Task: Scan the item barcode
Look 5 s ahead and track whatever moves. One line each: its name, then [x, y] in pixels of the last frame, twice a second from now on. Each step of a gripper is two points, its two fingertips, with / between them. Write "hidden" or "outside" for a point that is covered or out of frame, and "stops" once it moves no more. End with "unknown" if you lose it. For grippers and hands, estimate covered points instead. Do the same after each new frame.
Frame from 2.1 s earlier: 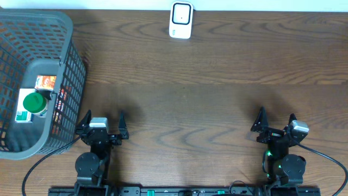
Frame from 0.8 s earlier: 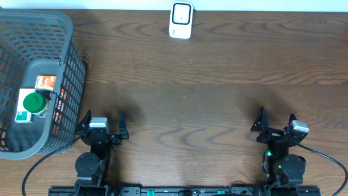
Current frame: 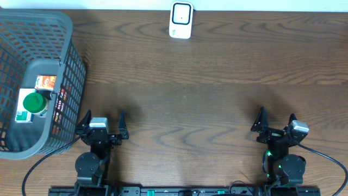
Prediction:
robot's left gripper: [91, 111]/[120, 111] [91, 111]/[120, 111] [111, 110]/[138, 118] [103, 96]/[134, 106] [94, 81]/[127, 85] [13, 84]/[37, 56] [5, 105]/[17, 75] [23, 113]/[35, 87] [30, 118]/[42, 94] [34, 116]/[43, 98] [35, 117]/[44, 100]

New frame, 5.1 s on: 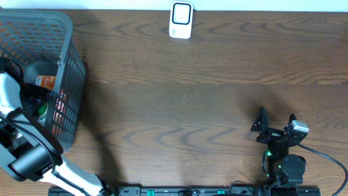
white jar with green lid: [38, 107] [28, 87] [73, 71] [109, 64] [131, 69] [154, 74] [155, 86] [152, 91] stops
robot's left gripper: [36, 117]/[44, 101] [12, 94]/[19, 73] [37, 77]/[44, 57] [105, 60]/[119, 45] [141, 64]/[156, 52] [149, 71]/[164, 63] [145, 83]/[159, 76] [142, 94]/[160, 85] [107, 52]/[136, 37] [5, 99]/[21, 67] [39, 98]/[51, 74]

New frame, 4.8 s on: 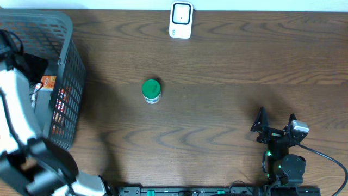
small orange box: [46, 82] hidden hidden hidden [119, 38] hidden [189, 97] stops
robot's left gripper: [29, 97]/[41, 70] [45, 97]/[55, 74] [48, 91]/[53, 80] [19, 71]/[23, 58] [122, 52]/[134, 46] [190, 89]/[201, 89] [174, 95]/[195, 97] [33, 30]/[72, 11] [13, 84]/[35, 58] [43, 99]/[65, 81] [55, 109]/[78, 97]

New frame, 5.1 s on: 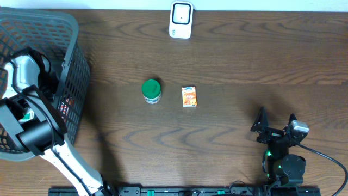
small orange box: [189, 97] [189, 97] [189, 97] [189, 97] [194, 95] stops
red-orange wrapped snack bar: [63, 114] [60, 112] [50, 94] [100, 75] [195, 117] [221, 140] [227, 142] stops
robot's left gripper: [57, 111]/[80, 99] [63, 106]/[71, 102] [45, 83]/[52, 80] [71, 52]/[79, 49] [177, 68]/[185, 71] [195, 85]/[202, 89] [195, 86]/[202, 89] [151, 43]/[155, 45] outside/[34, 35] [12, 85]/[37, 67] [12, 106]/[39, 95]

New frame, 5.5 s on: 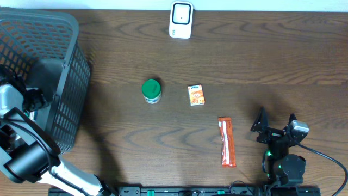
white and green box: [29, 104] [26, 101] [26, 99] [18, 89] [19, 69] [51, 50] [120, 54] [173, 73] [188, 91] [188, 100] [183, 108]
robot's left gripper: [15, 114]/[41, 105] [21, 106]/[36, 100] [27, 104]/[38, 98] [5, 88]/[16, 79] [12, 74]/[23, 65] [42, 50]/[55, 45] [116, 51]/[129, 52] [170, 70]/[181, 73] [186, 93]/[196, 96] [185, 98]/[196, 100] [172, 108]/[182, 104]

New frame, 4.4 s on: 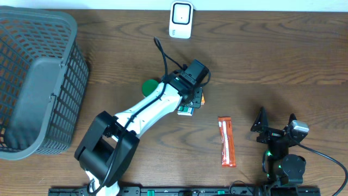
white and green box: [189, 99] [183, 108] [180, 111] [180, 111] hidden [180, 111] stops
robot's left gripper: [184, 98]/[195, 99] [173, 107]/[184, 104] [176, 115]/[183, 105] [180, 119]/[194, 103] [170, 97]/[196, 86] [56, 47]/[91, 26] outside/[9, 30] outside/[32, 35] outside/[34, 35] outside/[37, 36] [4, 54]/[46, 35]
robot's right gripper: [263, 107]/[290, 113] [263, 107]/[290, 113] [263, 107]/[290, 113] [263, 107]/[290, 113] [263, 107]/[291, 113] [265, 104]/[293, 109] [248, 100]/[274, 102] [213, 75]/[238, 75] [205, 75]/[220, 52] [206, 90]/[211, 64] [196, 78]/[200, 69]

